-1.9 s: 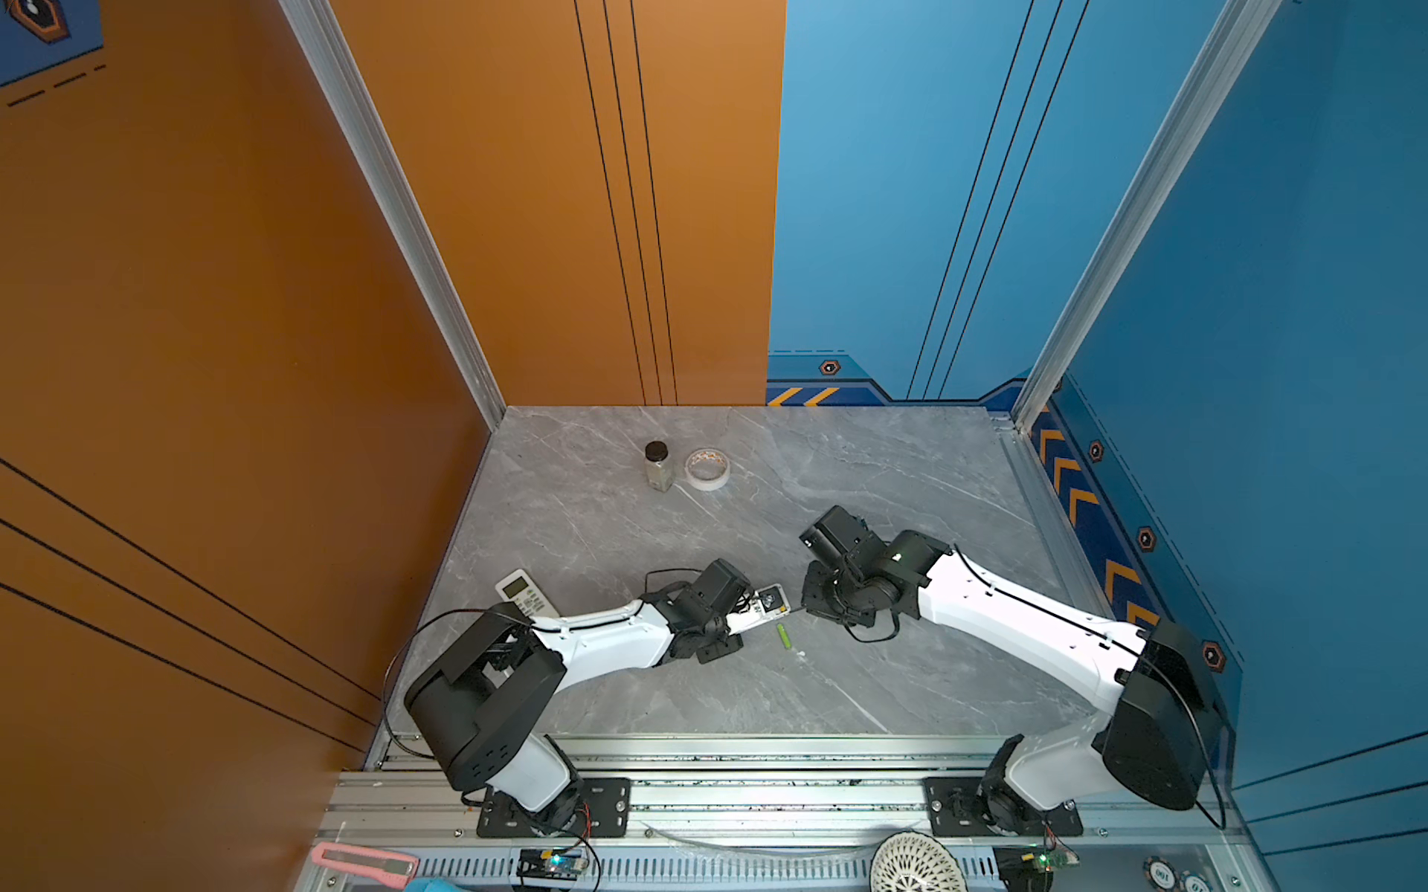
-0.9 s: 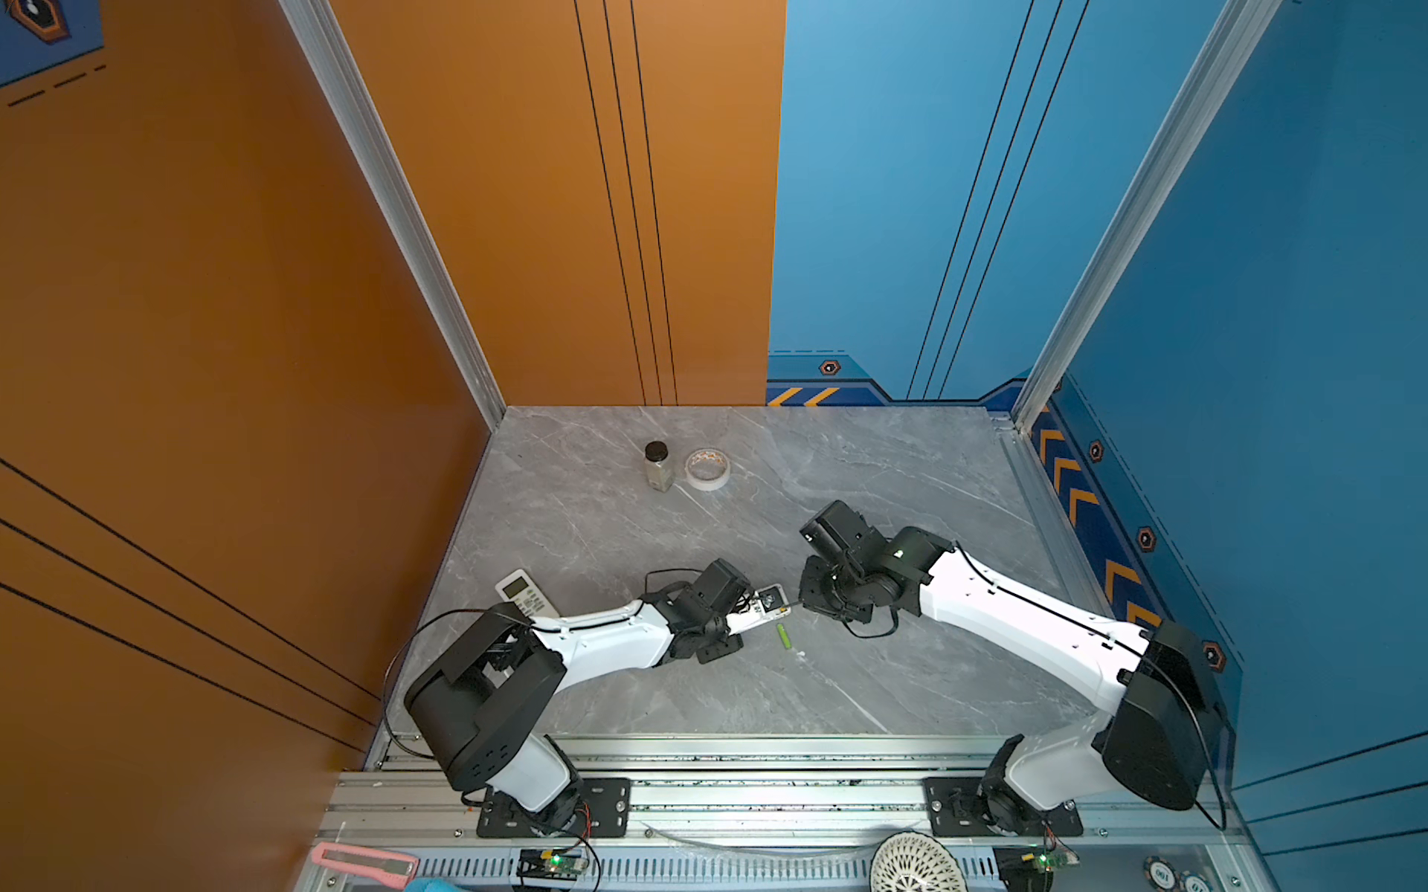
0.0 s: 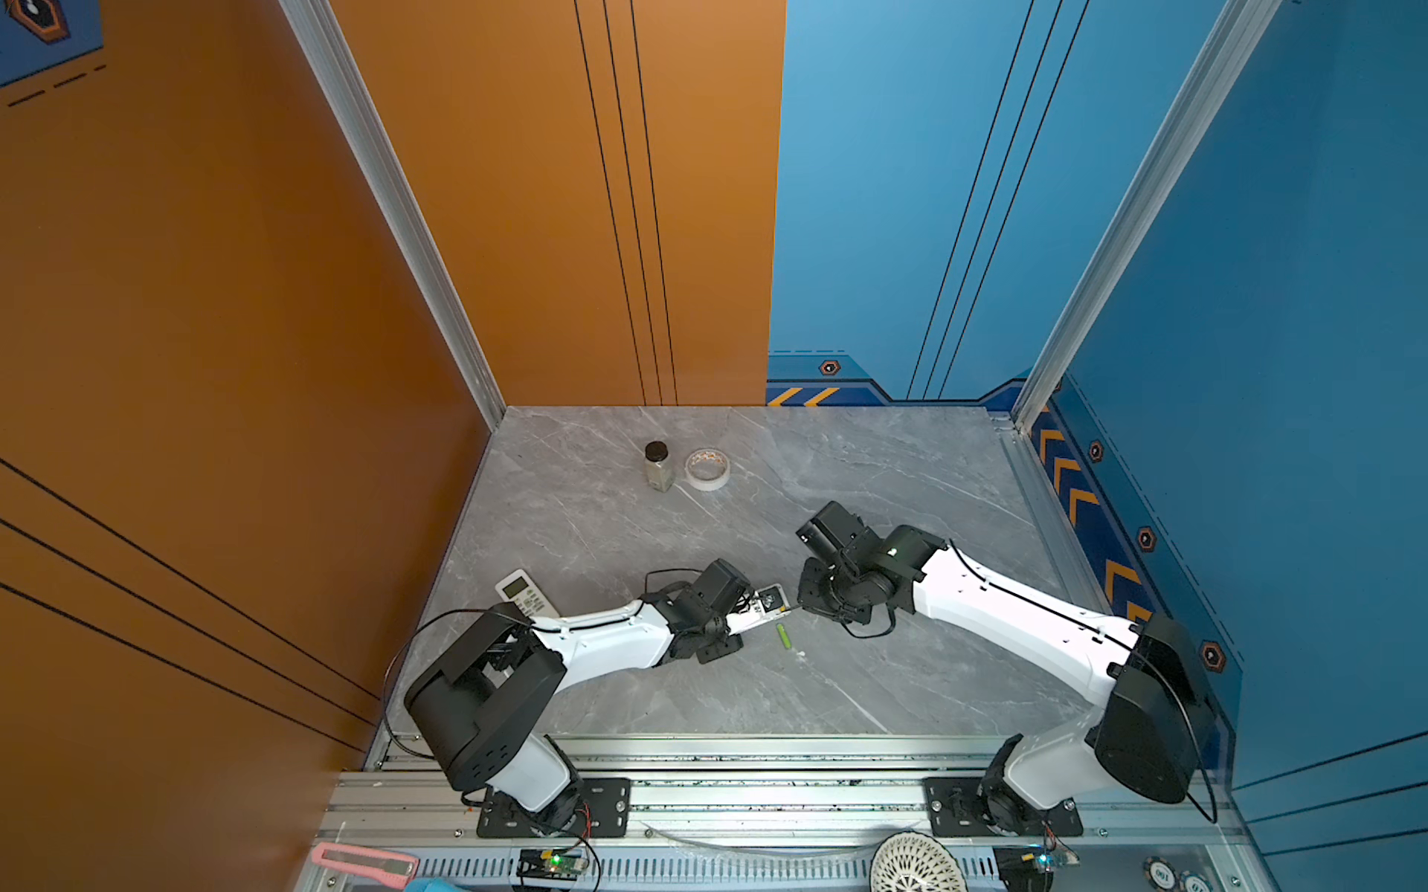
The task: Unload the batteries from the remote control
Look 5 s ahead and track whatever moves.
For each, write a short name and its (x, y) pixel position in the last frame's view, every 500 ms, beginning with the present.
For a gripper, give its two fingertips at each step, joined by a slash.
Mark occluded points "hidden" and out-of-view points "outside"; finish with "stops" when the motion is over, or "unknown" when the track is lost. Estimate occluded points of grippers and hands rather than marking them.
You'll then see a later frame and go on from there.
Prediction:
black and yellow screwdriver: (826, 595) (806, 622) (792, 618) (792, 617) (792, 616) (792, 615) (794, 615) (794, 603) (804, 579) (853, 609) (884, 629)
yellow battery: (770, 598) (761, 589) (750, 573) (750, 572) (750, 571) (750, 571) (750, 570) (766, 585) (823, 664) (833, 726) (839, 767)
robot's left gripper: (720, 607)/(731, 637) (713, 602)/(725, 631) (703, 592)/(716, 620) (702, 592)/(715, 619) (702, 592)/(715, 619) (702, 592)/(715, 620) (703, 591)/(716, 619) (706, 591)/(719, 619) (722, 603)/(732, 632) (719, 591)/(739, 642) (718, 575)/(744, 629)
robot's right gripper: (804, 601)/(818, 605) (797, 618)/(810, 623) (788, 620)/(798, 624) (786, 619)/(797, 622) (788, 615)/(799, 618) (789, 615)/(799, 617) (790, 611)/(801, 613) (787, 602)/(797, 604) (803, 576)/(812, 579) (868, 612)/(879, 617) (878, 630)/(890, 635)

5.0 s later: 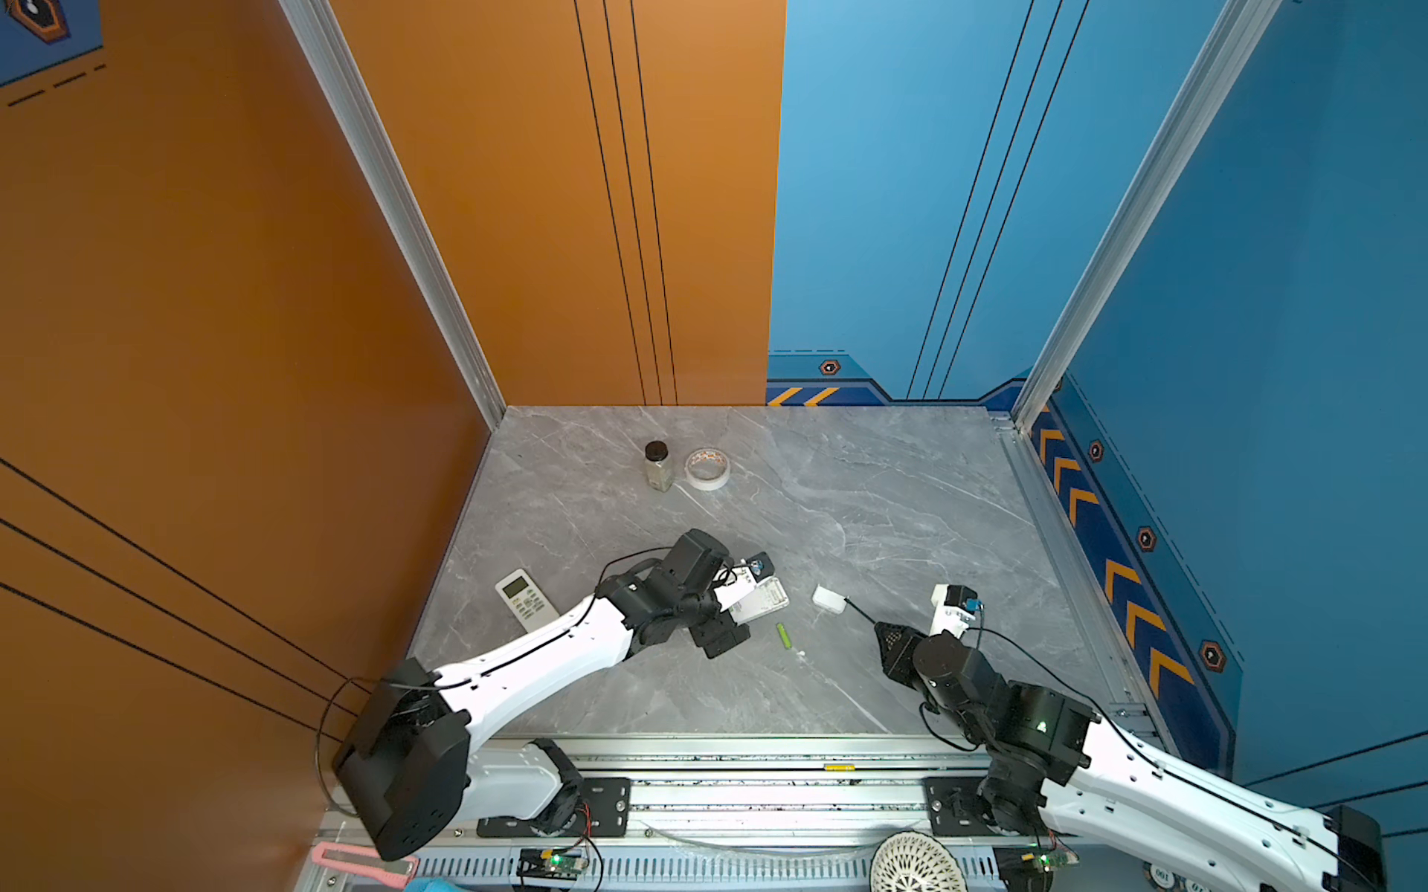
white remote with display: (527, 602) hidden (527, 602) (527, 602) (527, 602) (527, 602) (527, 602) (535, 597) (573, 570) (635, 544) (662, 531)
black and yellow screwdriver: (884, 629) (870, 604) (872, 593) (868, 577) (869, 580) (835, 582) stops
robot's left gripper: (717, 574)/(744, 627) (621, 520)/(677, 525) (525, 569)/(580, 536) (488, 606)/(538, 566) (506, 600)/(551, 556) (489, 626)/(534, 585) (509, 631)/(553, 596) (520, 615)/(544, 593) (577, 568)/(596, 542) (645, 538)/(662, 513) (657, 540)/(674, 515)
robot's right gripper: (878, 629)/(889, 634) (865, 601)/(876, 607) (869, 591)/(879, 597) (857, 569)/(868, 575) (870, 574)/(890, 586) (833, 530)/(877, 542) (749, 562)/(796, 557) (744, 552)/(790, 548) (712, 566)/(749, 565) (671, 550)/(700, 550) (671, 547)/(683, 547)

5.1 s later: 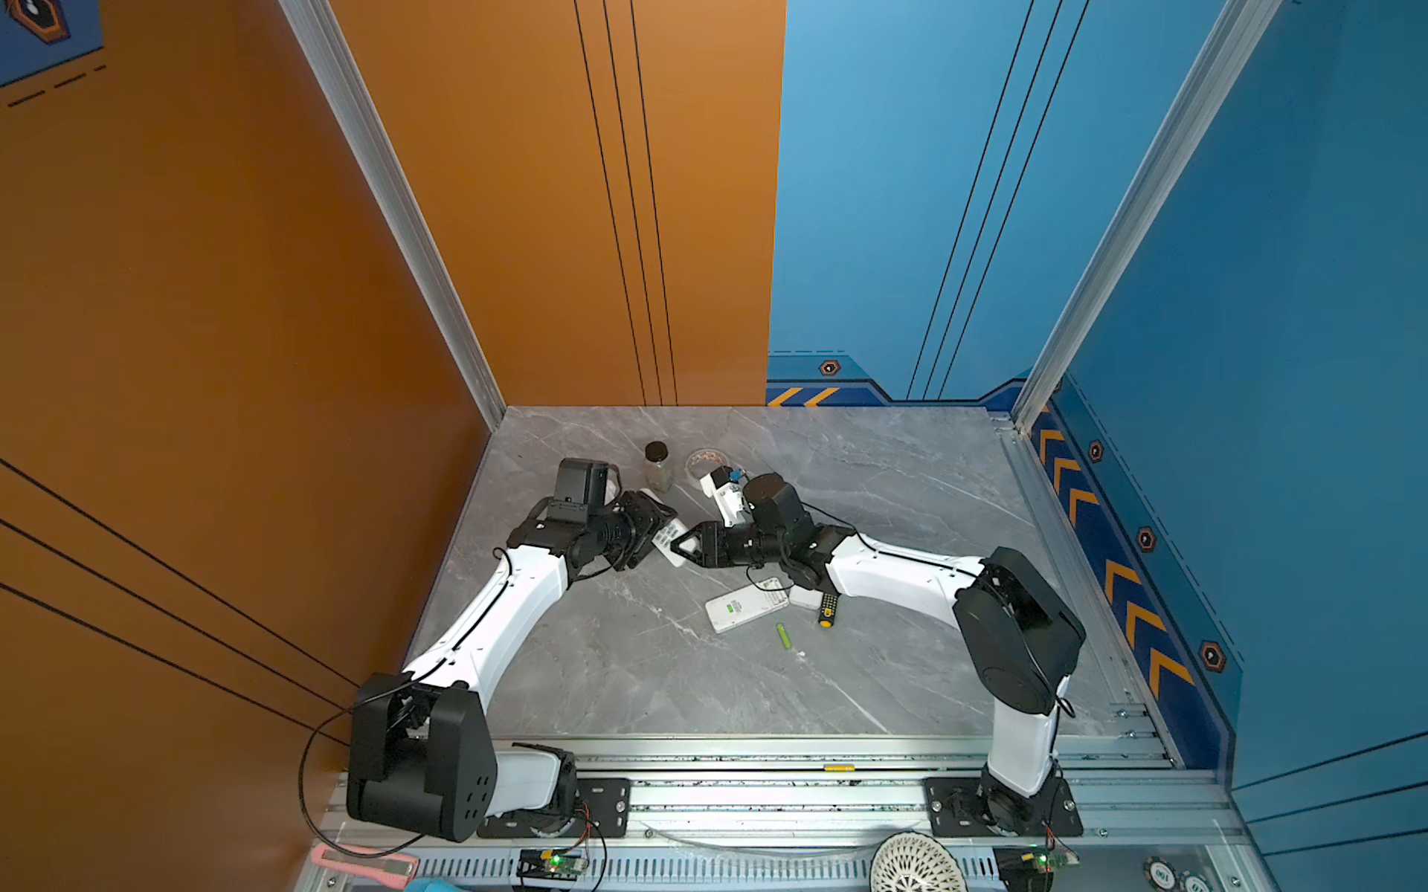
white remote with display: (663, 531) (701, 522) (761, 506) (732, 524) (736, 537) (687, 520) (678, 510) (686, 510) (690, 519) (693, 527) (695, 531)
robot's left gripper: (659, 539)/(675, 513) (649, 528)/(674, 480) (688, 524)/(698, 466) (717, 517)/(722, 480) (720, 523)/(721, 514) (656, 516)/(657, 507) (662, 500)/(665, 494) (671, 496)/(674, 491) (676, 500)/(679, 495) (679, 506)/(682, 502) (681, 510)/(686, 506)
robot's right gripper: (672, 546)/(682, 546) (711, 542)/(718, 540) (783, 525)/(790, 519) (753, 538)/(759, 530) (747, 554)/(768, 522) (715, 573)/(765, 544) (711, 527)/(732, 548) (701, 528)/(715, 546) (708, 529)/(717, 541) (713, 537)/(723, 550) (718, 541)/(726, 552)

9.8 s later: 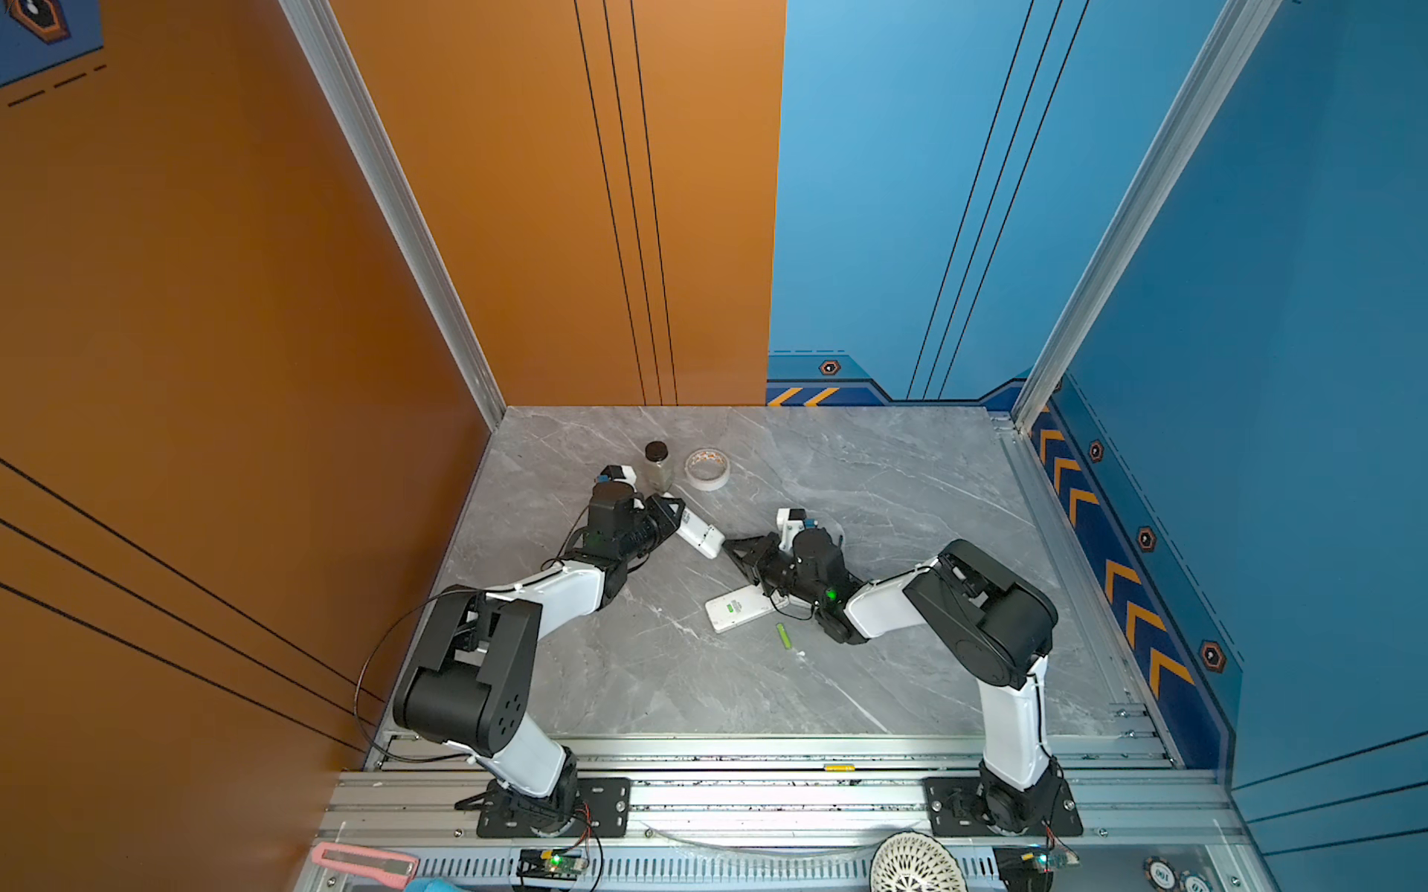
white remote with display: (694, 529) (694, 533) (698, 535) (698, 533) (696, 533) (706, 525) (741, 534) (750, 549) stops
white battery cover: (712, 544) (710, 549) (714, 553) (725, 564) (732, 575) stops
robot's left gripper: (678, 507)/(683, 502) (679, 511)/(684, 506) (682, 512)/(687, 507) (682, 511)/(687, 506) (680, 512)/(685, 507) (698, 507)/(702, 502) (731, 519)/(737, 512) (708, 547)/(732, 522) (679, 511)/(719, 491) (652, 525)/(695, 507) (677, 516)/(713, 491)
robot's right gripper: (724, 544)/(725, 547) (713, 534)/(723, 555) (712, 540)/(718, 554) (719, 547)/(725, 560) (735, 546)/(742, 561) (736, 495)/(761, 513) (810, 544)/(845, 561) (826, 597)/(861, 612) (812, 625)/(839, 633) (819, 614)/(837, 618) (853, 617)/(867, 617)

